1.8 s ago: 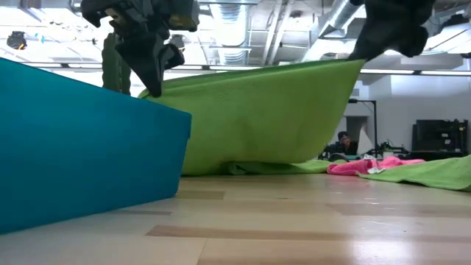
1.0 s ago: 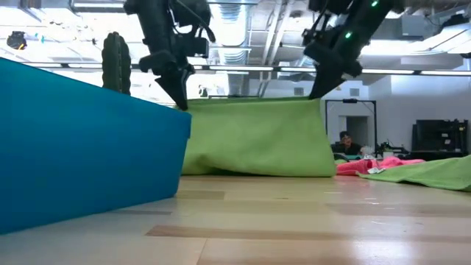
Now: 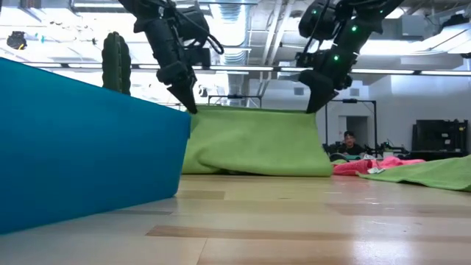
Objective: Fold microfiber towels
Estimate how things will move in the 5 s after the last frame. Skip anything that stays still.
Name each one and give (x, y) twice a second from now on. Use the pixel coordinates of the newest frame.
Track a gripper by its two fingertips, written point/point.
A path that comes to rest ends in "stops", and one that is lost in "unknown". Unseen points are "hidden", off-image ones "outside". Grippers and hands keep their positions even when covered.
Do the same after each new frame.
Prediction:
green microfiber towel: (254, 144) (252, 152) (253, 160) (253, 163) (252, 163) (251, 164) (250, 164) (250, 164) (250, 164) (248, 160) (249, 135)
robot's left gripper: (192, 114)/(192, 114) (191, 128)/(191, 128) (194, 126)/(193, 127) (196, 126)/(195, 125) (189, 127)/(184, 124) (172, 141)/(164, 142) (185, 145)/(176, 149) (184, 160)/(175, 165) (178, 164)/(177, 164) (176, 158)/(176, 158) (181, 100)/(181, 100)
robot's right gripper: (310, 116)/(311, 116) (306, 140)/(307, 139) (307, 140)/(310, 139) (304, 141)/(309, 138) (305, 109)/(312, 107) (314, 132)/(315, 131) (319, 152)/(315, 147) (325, 177)/(319, 170) (324, 177)/(322, 173) (324, 174)/(323, 173) (316, 108)/(316, 108)

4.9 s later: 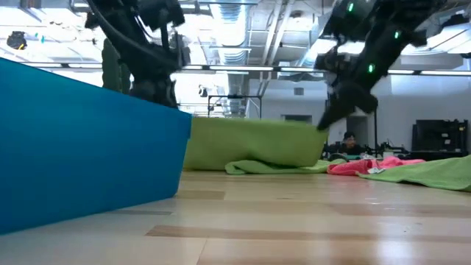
green microfiber towel: (247, 143) (255, 104) (252, 118) (250, 133) (248, 145) (247, 154) (246, 160) (244, 161) (244, 162) stops
robot's left gripper: (179, 115)/(179, 115) (196, 70)/(196, 70) (192, 84)/(192, 85) (171, 119)/(171, 119) (175, 123)/(175, 123) (184, 145)/(184, 145) (180, 153)/(180, 154) (189, 140)/(189, 147) (197, 129)/(195, 133) (194, 155)/(190, 164) (190, 166)/(187, 171)
robot's right gripper: (318, 126)/(318, 126) (313, 72)/(313, 72) (314, 76)/(314, 76) (331, 108)/(331, 108) (319, 131)/(320, 131) (322, 145)/(322, 145) (326, 160)/(328, 158) (307, 124)/(312, 124) (299, 148)/(300, 145) (305, 176)/(306, 170) (314, 167)/(314, 167)

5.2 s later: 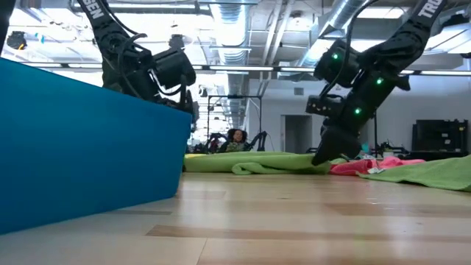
robot's left gripper: (182, 168)/(181, 169) (175, 147)/(170, 152) (234, 93)/(235, 93) (262, 129)/(265, 132) (253, 155)/(258, 159) (250, 166)/(254, 169) (251, 171)/(255, 174) (252, 174)/(256, 177) (253, 166)/(257, 169) (252, 153)/(256, 156) (253, 158)/(257, 161)
robot's right gripper: (315, 164)/(315, 163) (317, 166)/(316, 163) (318, 167)/(317, 158) (322, 169)/(321, 161) (324, 171)/(322, 162) (316, 166)/(314, 157) (320, 182)/(318, 174) (300, 154)/(300, 152) (282, 136)/(281, 135) (291, 146)/(291, 145) (291, 146)/(291, 144)

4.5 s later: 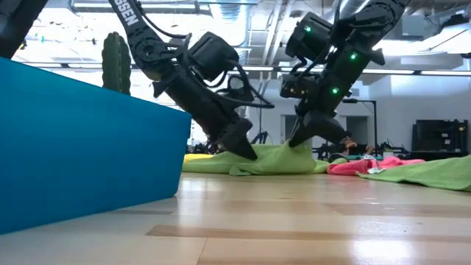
green microfiber towel: (244, 160) (244, 160) (239, 158) (234, 155) (228, 152) (221, 153) (210, 154) (204, 157) (199, 160) stops
robot's left gripper: (252, 153)/(256, 156) (253, 158)/(257, 161) (251, 162)/(254, 165) (232, 135)/(234, 138) (211, 157)/(213, 159) (211, 157)/(214, 159) (197, 142)/(199, 144) (185, 111)/(187, 111) (182, 113)/(184, 113) (185, 135)/(187, 137) (178, 131)/(181, 133)
robot's right gripper: (291, 146)/(291, 145) (291, 146)/(291, 144) (279, 135)/(279, 134) (271, 127)/(271, 125) (249, 112)/(249, 111) (226, 124)/(227, 123) (203, 116)/(203, 115) (188, 126)/(189, 122) (193, 112)/(197, 105) (213, 113)/(215, 113) (198, 153)/(201, 152)

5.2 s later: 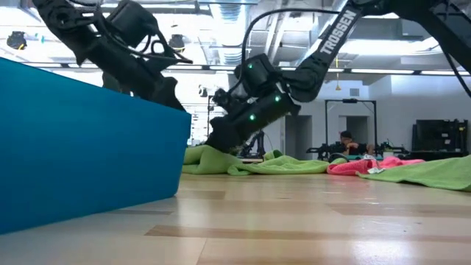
green microfiber towel: (199, 160) (199, 160) (199, 161) (200, 162) (201, 163) (201, 163) (201, 163) (201, 161) (179, 138) (119, 90) (67, 54)
robot's left gripper: (184, 114)/(188, 115) (194, 136)/(196, 137) (188, 168)/(190, 170) (197, 117)/(199, 117) (202, 163)/(204, 165) (200, 168)/(202, 169) (199, 169)/(201, 170) (199, 166)/(201, 167) (183, 106)/(184, 103) (148, 63)/(148, 57) (119, 69)/(120, 63)
robot's right gripper: (198, 148)/(201, 147) (199, 140)/(202, 140) (204, 171)/(206, 169) (205, 146)/(208, 145) (214, 153)/(217, 152) (225, 145)/(224, 141) (230, 171)/(224, 156) (224, 169)/(222, 166) (218, 120)/(218, 119) (160, 67)/(160, 66) (87, 51)/(89, 50)

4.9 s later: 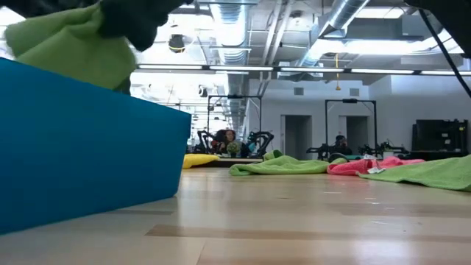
green microfiber towel: (72, 52) (49, 64) (32, 75) (21, 89) hidden hidden hidden hidden hidden hidden hidden
green microfiber towel: (283, 165) (283, 165) (283, 165) (283, 165) (283, 165) (283, 165) (283, 165) (283, 165) (283, 165) (283, 164) (279, 156)
robot's left gripper: (123, 67)/(124, 61) (117, 71)/(118, 66) (118, 71)/(119, 67) (117, 71)/(118, 66) (100, 79)/(100, 72) (95, 71)/(95, 70) (149, 50)/(149, 50) (209, 89)/(211, 81) (216, 97)/(219, 89) (214, 98)/(217, 91) (219, 99)/(223, 92)
robot's right gripper: (102, 34)/(103, 32) (51, 52)/(53, 50) (43, 70)/(45, 68) (16, 81)/(20, 77) outside (121, 13)/(132, 21) (256, 71)/(256, 69) (289, 115)/(289, 108) (286, 148)/(281, 140) (281, 157)/(277, 151) (276, 128)/(276, 128)

